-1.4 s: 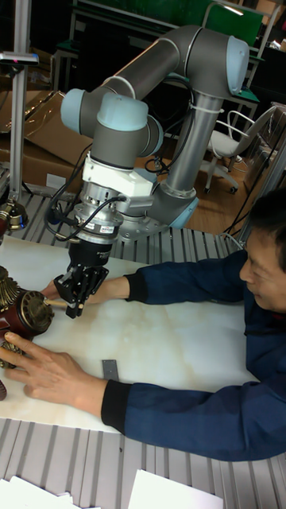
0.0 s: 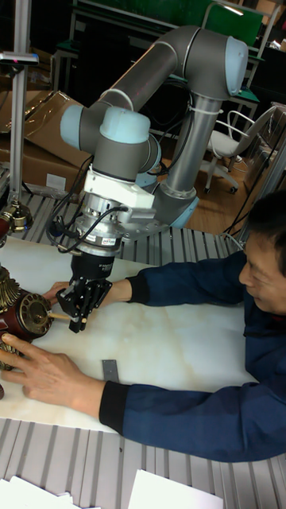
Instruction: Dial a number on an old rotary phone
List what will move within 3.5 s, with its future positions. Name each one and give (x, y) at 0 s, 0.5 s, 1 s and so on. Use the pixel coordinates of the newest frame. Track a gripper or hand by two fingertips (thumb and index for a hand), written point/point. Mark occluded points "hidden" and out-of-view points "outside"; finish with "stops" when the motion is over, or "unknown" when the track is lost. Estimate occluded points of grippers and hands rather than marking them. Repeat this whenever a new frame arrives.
wooden stick: (67, 318) (63, 311) (58, 304) (65, 298) (72, 292) (76, 302) (80, 321) (83, 336)
black robot gripper: (75, 332)/(82, 330) (70, 326)/(78, 324) (66, 320)/(73, 318) (69, 313)/(76, 312) (71, 306)/(79, 306) (72, 305)/(78, 305) (72, 305)/(77, 306) (72, 306)/(76, 306)
human hand on the left: (28, 353)/(2, 337) (28, 353)/(2, 337) (28, 353)/(2, 337) (77, 355)/(57, 349) (126, 357)/(113, 360) (171, 359)/(158, 364) (228, 361)/(216, 365) (274, 362)/(261, 366)
human hand on the right: (48, 303)/(40, 297) (49, 303)/(40, 297) (49, 303)/(40, 297) (59, 300)/(47, 296) (69, 298)/(53, 295) (119, 302)/(106, 302) (199, 310)/(192, 314) (262, 317)/(261, 323)

